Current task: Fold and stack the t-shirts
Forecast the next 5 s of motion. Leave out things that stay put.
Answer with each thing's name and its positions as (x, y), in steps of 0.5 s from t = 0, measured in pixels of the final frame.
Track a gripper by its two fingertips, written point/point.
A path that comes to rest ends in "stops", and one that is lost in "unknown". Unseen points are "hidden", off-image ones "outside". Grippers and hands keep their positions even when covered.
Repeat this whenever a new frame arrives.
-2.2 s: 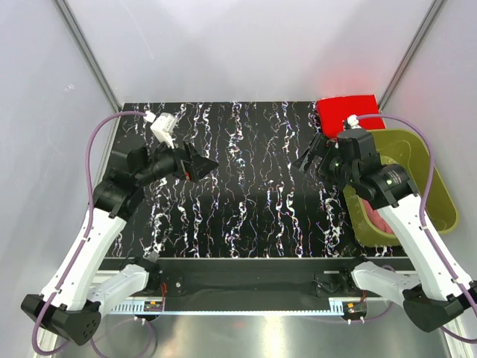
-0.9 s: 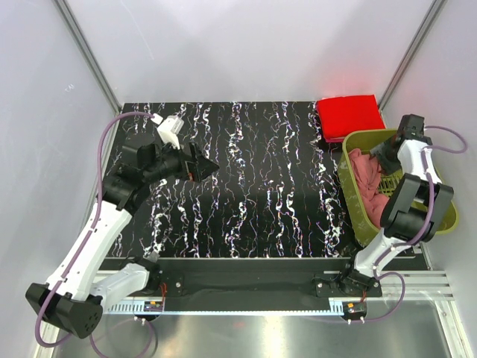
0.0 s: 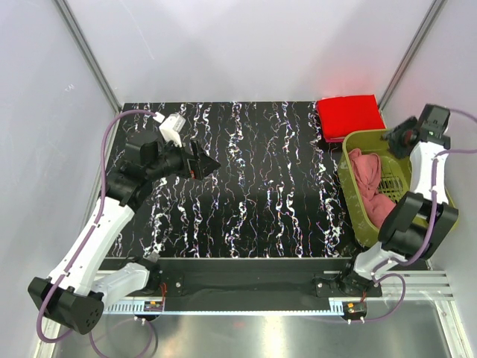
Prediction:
pink t-shirt: (374, 192) (373, 192) (380, 174) (359, 156) (269, 180) (238, 186) (238, 186) (237, 182) (233, 167) (231, 154) (237, 168)
robot's left gripper: (200, 160)/(219, 163) (201, 160)/(221, 164) (203, 161)/(223, 165) (204, 160)/(222, 163) (172, 159)/(194, 153) (196, 177)/(214, 173) (219, 212)/(238, 210) (217, 195)/(218, 195) (215, 169)/(215, 169) (188, 138)/(188, 138) (183, 176)/(198, 173)
robot's right gripper: (382, 137)/(389, 148) (375, 155)/(381, 165) (381, 157)/(381, 157) (407, 59)/(407, 59) (282, 109)/(282, 109) (262, 156)/(272, 159) (273, 183)/(285, 185) (252, 192)/(264, 191) (263, 161)/(263, 161) (296, 121)/(296, 121) (288, 154)/(288, 154)

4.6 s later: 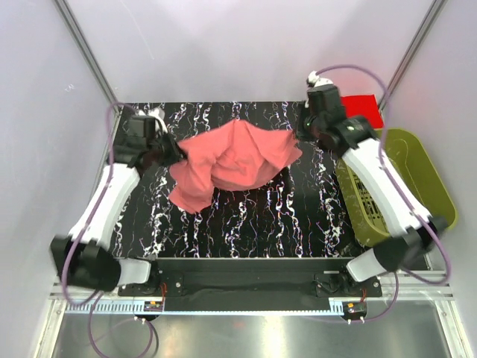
pink t-shirt: (230, 160) (240, 171) (239, 177) (236, 178) (236, 177) (217, 163) (194, 177) (188, 193) (188, 193) (186, 186) (213, 155)
robot's left gripper: (186, 157)/(186, 157) (196, 182)/(210, 181) (176, 207)/(189, 202) (171, 210)/(179, 203) (174, 204)/(175, 203) (138, 105)/(138, 105) (132, 118)/(132, 118) (146, 152)/(146, 152) (146, 150)/(146, 150) (148, 141)/(148, 141) (121, 74)/(121, 74)
robot's right gripper: (295, 131)/(295, 131) (287, 150)/(287, 150) (284, 150)/(284, 150) (285, 153)/(285, 153) (285, 153)/(285, 153) (311, 94)/(311, 94) (311, 113)/(311, 113) (249, 156)/(259, 156) (243, 187)/(255, 187) (241, 176)/(241, 176) (293, 81)/(293, 81)

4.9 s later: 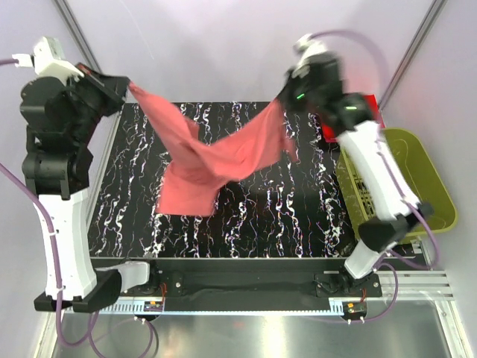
pink t-shirt: (212, 154) (218, 156) (223, 168) (226, 177) (226, 177) (226, 172) (226, 159) (227, 145) (237, 155) (245, 193) (222, 153)
robot's left gripper: (124, 78)/(124, 78) (107, 94)/(107, 94) (141, 132)/(141, 132) (146, 141)/(146, 141) (152, 143)/(152, 143) (156, 145)/(156, 145) (157, 144)/(157, 144) (141, 108)/(141, 108) (89, 107)/(89, 107) (108, 86)/(108, 86) (106, 52)/(106, 52)
robot's right gripper: (278, 97)/(278, 97) (313, 105)/(313, 105) (289, 121)/(289, 121) (261, 130)/(269, 132) (287, 146)/(295, 153) (290, 177)/(296, 184) (290, 181)/(292, 184) (302, 134)/(302, 134) (392, 114)/(392, 114) (351, 99)/(351, 99) (314, 57)/(314, 57)

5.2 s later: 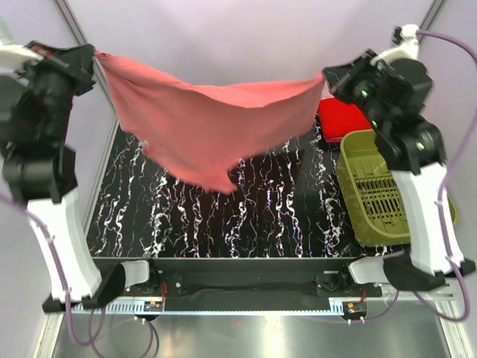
pink t-shirt: (207, 122) (205, 164) (211, 197) (216, 190) (220, 183) (222, 183) (224, 186) stops
robot's left gripper: (84, 44)/(84, 44) outside (67, 20)/(67, 20) (154, 89)/(154, 89) (162, 97)/(162, 97) (156, 111)/(156, 111) (155, 137)/(155, 137) (157, 162)/(157, 162) (166, 188)/(166, 188) (161, 188)/(161, 188) (161, 198)/(169, 192)
robot's right gripper: (326, 67)/(326, 67) (426, 115)/(426, 115) (339, 81)/(339, 81) (291, 108)/(291, 108) (275, 97)/(275, 97) (284, 105)/(284, 105) (288, 115)/(288, 115) (294, 123)/(294, 123) (296, 128)/(296, 128) (297, 132)/(297, 132) (296, 138)/(301, 141)

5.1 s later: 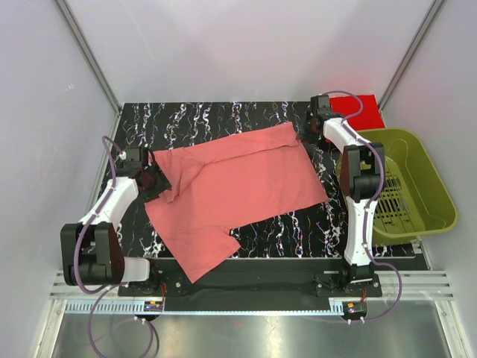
robot's left gripper: (159, 196)/(170, 189) (163, 197)/(174, 189) (155, 173)/(165, 166) (148, 158)/(161, 150) (157, 174)/(169, 166) (160, 179)/(169, 173) stops
robot's right gripper: (297, 138)/(302, 140) (289, 143)/(295, 145) (288, 176)/(293, 178) (286, 182)/(291, 185) (288, 135)/(295, 138) (297, 130)/(302, 133) (297, 137)/(302, 140) (301, 141)/(301, 141) (300, 138)/(301, 139) (299, 139)/(304, 142) (297, 142)/(301, 146)

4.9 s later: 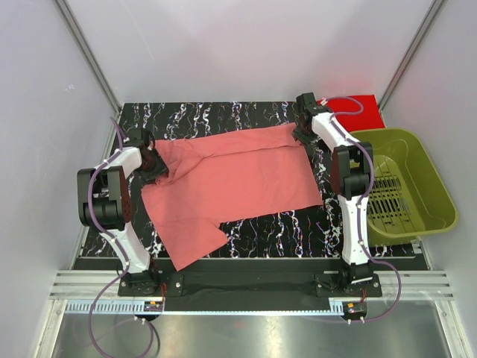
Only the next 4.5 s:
robot's left gripper: (158, 182)/(167, 176) (158, 182)/(168, 176) (156, 183)/(165, 178) (154, 185)/(164, 179) (158, 166)/(172, 161) (179, 172)/(192, 170) (188, 170)/(190, 170) (211, 168)/(211, 168) (185, 172)/(197, 169) (164, 171)/(175, 165)
robot's right gripper: (297, 140)/(302, 144) (299, 144)/(299, 145) (301, 142)/(301, 142) (302, 140)/(302, 140) (301, 137)/(308, 141) (296, 129)/(307, 136) (295, 131)/(306, 138) (292, 133)/(304, 139) (259, 141)/(271, 146) (225, 167)/(236, 169)

